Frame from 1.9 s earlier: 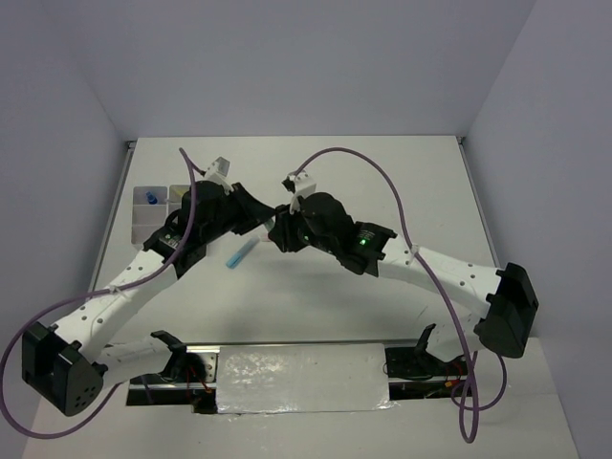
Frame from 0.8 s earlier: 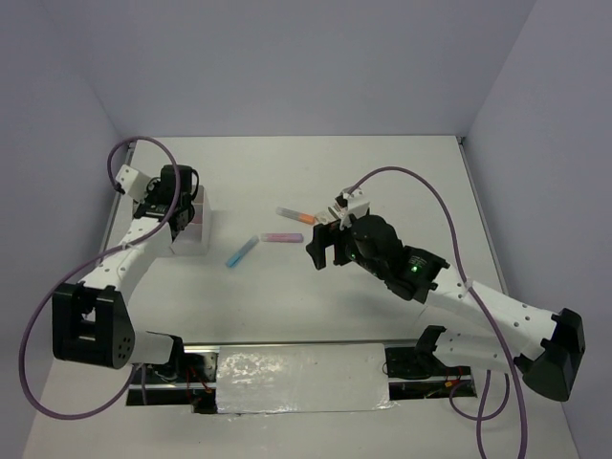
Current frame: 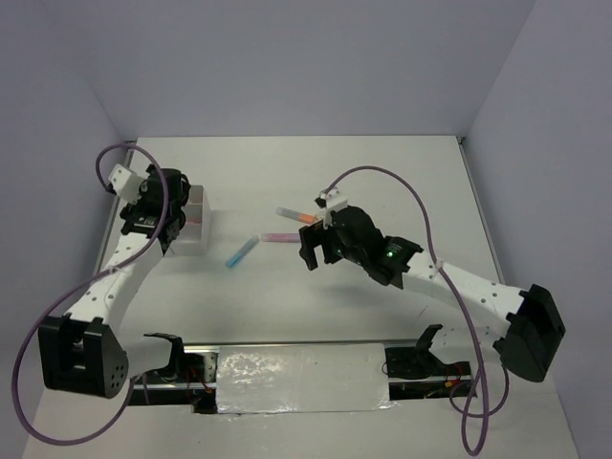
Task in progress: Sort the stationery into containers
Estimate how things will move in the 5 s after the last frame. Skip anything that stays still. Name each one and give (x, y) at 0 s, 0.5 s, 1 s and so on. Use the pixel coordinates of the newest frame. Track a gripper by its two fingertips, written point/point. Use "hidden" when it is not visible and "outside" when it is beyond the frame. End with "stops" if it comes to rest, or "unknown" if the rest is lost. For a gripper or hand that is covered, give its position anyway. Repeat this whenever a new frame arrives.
purple-pink highlighter: (282, 237) (282, 237) (282, 237) (279, 237) (276, 236) (269, 236) (200, 208) hidden hidden hidden hidden
robot's left gripper: (155, 211)/(173, 183) (173, 212)/(206, 203) (179, 237)/(212, 233) (194, 235)/(224, 233) (258, 232)/(273, 224) (272, 223)/(275, 221) (209, 188)/(214, 185) (121, 206)/(124, 200) (121, 205)/(123, 199) (119, 225)/(130, 194) (133, 200)/(165, 181)
robot's right gripper: (301, 252)/(329, 237) (279, 250)/(297, 227) (289, 247)/(297, 234) (300, 255)/(304, 248) (282, 248)/(287, 241) (274, 252)/(280, 244) (288, 241)/(317, 223) (302, 258)/(328, 240) (299, 264)/(324, 244) (294, 267)/(318, 248) (253, 242)/(285, 243)

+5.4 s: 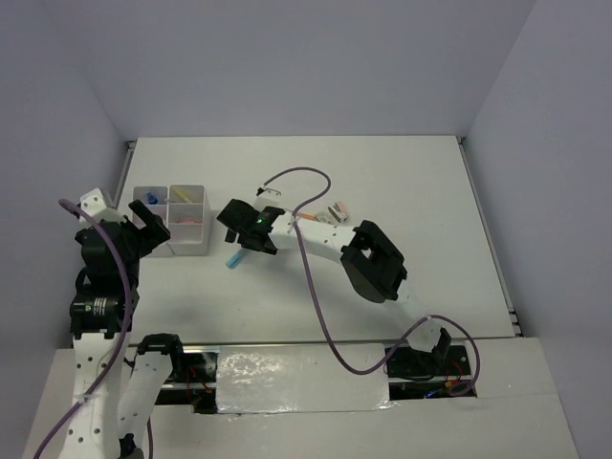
blue highlighter: (242, 252) (248, 253) (268, 268) (274, 276) (272, 277) (274, 279) (269, 266) (222, 208) hidden hidden hidden
robot's left gripper: (125, 234)/(159, 216) (125, 233)/(159, 216) (171, 222)/(201, 214) (254, 238)/(260, 258) (263, 245)/(265, 265) (268, 253)/(268, 266) (267, 251)/(268, 255) (202, 187)/(208, 186) (116, 205)/(120, 200) (113, 200)/(116, 194) (112, 217)/(129, 187)
robot's right gripper: (237, 237)/(266, 245) (248, 242)/(255, 244) (271, 260)/(275, 259) (256, 262)/(257, 259) (260, 270)/(261, 266) (261, 270)/(261, 266) (260, 275)/(262, 261) (290, 261)/(306, 236) (309, 260)/(329, 236) (309, 269)/(328, 243) (302, 264)/(321, 240)

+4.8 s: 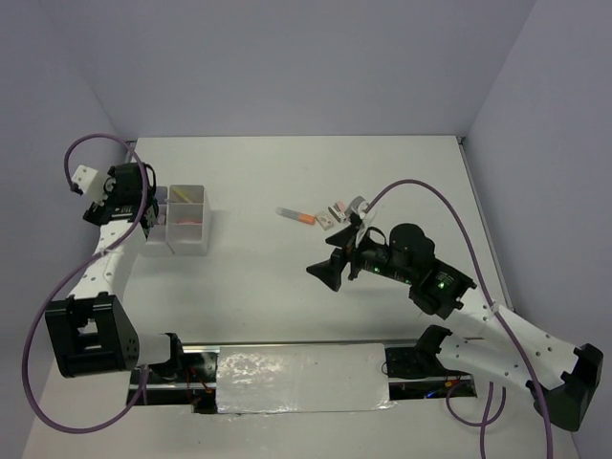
orange highlighter: (295, 215) (295, 215) (296, 216) (295, 232) (256, 242) (240, 234) (228, 232) (184, 211) hidden hidden hidden
robot's left gripper: (112, 220)/(129, 191) (108, 187)/(134, 160) (144, 225)/(176, 212) (145, 222)/(177, 210) (200, 227)/(218, 213) (217, 216)/(229, 204) (225, 215)/(230, 211) (178, 192)/(184, 188) (118, 201)/(122, 196) (119, 194)/(123, 189) (111, 205)/(122, 189)
robot's right gripper: (307, 267)/(325, 240) (294, 232)/(317, 215) (294, 218)/(307, 201) (301, 227)/(305, 222) (255, 255)/(259, 250) (246, 244)/(251, 239) (227, 241)/(233, 236) (234, 251)/(261, 232) (285, 249)/(312, 233) (288, 254)/(313, 235) (287, 256)/(311, 237)

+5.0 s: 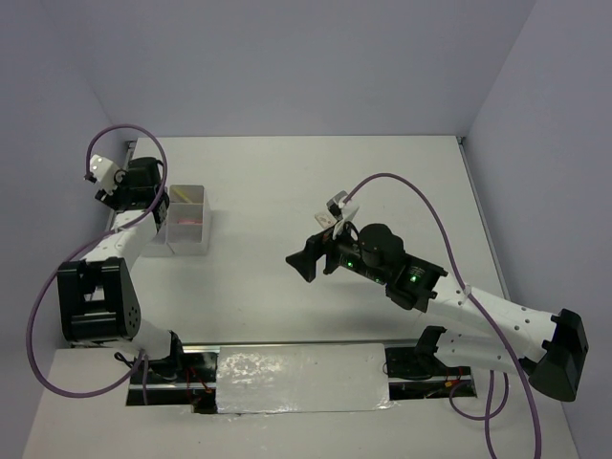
small white staple box: (324, 220) (324, 220) hidden (324, 220) (326, 221) (302, 233) (254, 235) (242, 235) hidden hidden hidden
robot's left gripper: (112, 204)/(122, 190) (110, 210)/(129, 181) (119, 197)/(153, 176) (151, 233)/(185, 223) (152, 233)/(186, 223) (159, 232)/(192, 223) (219, 244)/(235, 231) (223, 239)/(236, 226) (229, 235)/(235, 228) (217, 226)/(220, 224) (141, 244)/(144, 239)
robot's right gripper: (287, 256)/(311, 237) (297, 246)/(323, 231) (307, 231)/(327, 223) (314, 221)/(331, 213) (319, 225)/(331, 220) (309, 241)/(317, 237) (246, 246)/(253, 239) (240, 246)/(248, 238) (230, 241)/(237, 233) (229, 253)/(252, 231) (280, 246)/(305, 226)

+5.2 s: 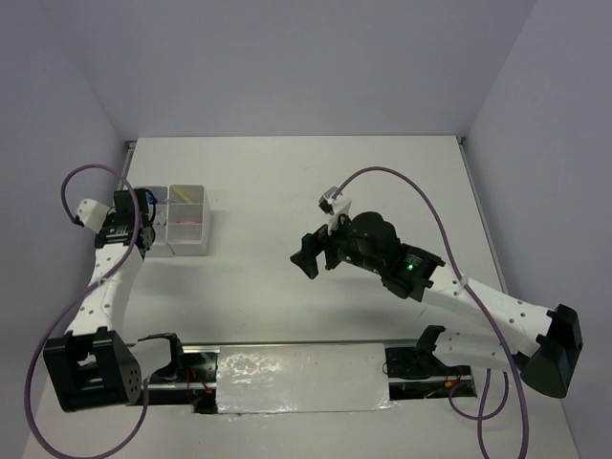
robot's left gripper: (131, 241)/(133, 236) (127, 230)/(129, 226) (130, 229)/(131, 224) (129, 228)/(131, 223) (132, 236)/(134, 232) (138, 236)/(140, 231) (139, 232)/(142, 228) (138, 224)/(140, 219) (141, 229)/(143, 223) (134, 242)/(148, 212) (152, 223)/(180, 207)
robot's right gripper: (291, 256)/(315, 235) (299, 263)/(323, 242) (300, 263)/(324, 242) (300, 264)/(324, 243) (299, 264)/(323, 243) (298, 266)/(322, 245) (298, 266)/(321, 246) (298, 266)/(322, 246) (298, 267)/(321, 247) (314, 242)/(340, 229) (327, 217)/(355, 209)

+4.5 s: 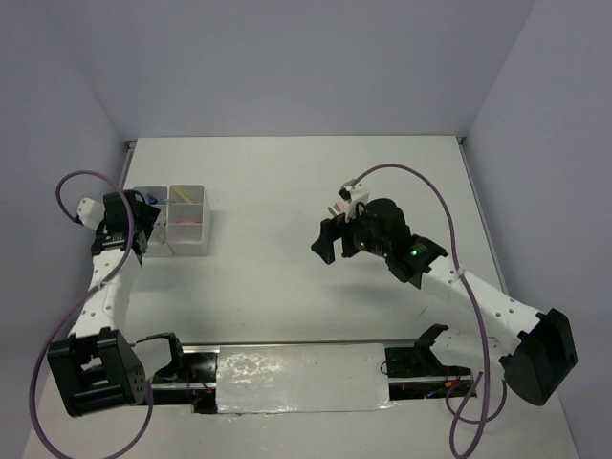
small white staple box: (160, 232) hidden hidden hidden hidden (159, 220) (159, 220) (159, 220) hidden hidden hidden
small pink stapler: (338, 211) (338, 211) (339, 213) (329, 228) (285, 247) hidden hidden (224, 228) (166, 237) stops
robot's left gripper: (134, 243)/(148, 213) (152, 223)/(179, 206) (165, 231)/(193, 219) (183, 228)/(207, 215) (278, 232)/(300, 226) (292, 239)/(302, 237) (291, 234)/(301, 233) (205, 216)/(217, 210) (153, 230)/(163, 222) stops
robot's right gripper: (312, 246)/(338, 231) (328, 218)/(355, 211) (333, 216)/(348, 212) (332, 236)/(341, 233) (281, 259)/(290, 250) (291, 251)/(301, 243) (283, 261)/(310, 238) (340, 255)/(372, 246) (366, 265)/(400, 266) (372, 265)/(406, 268) (372, 265)/(406, 268)

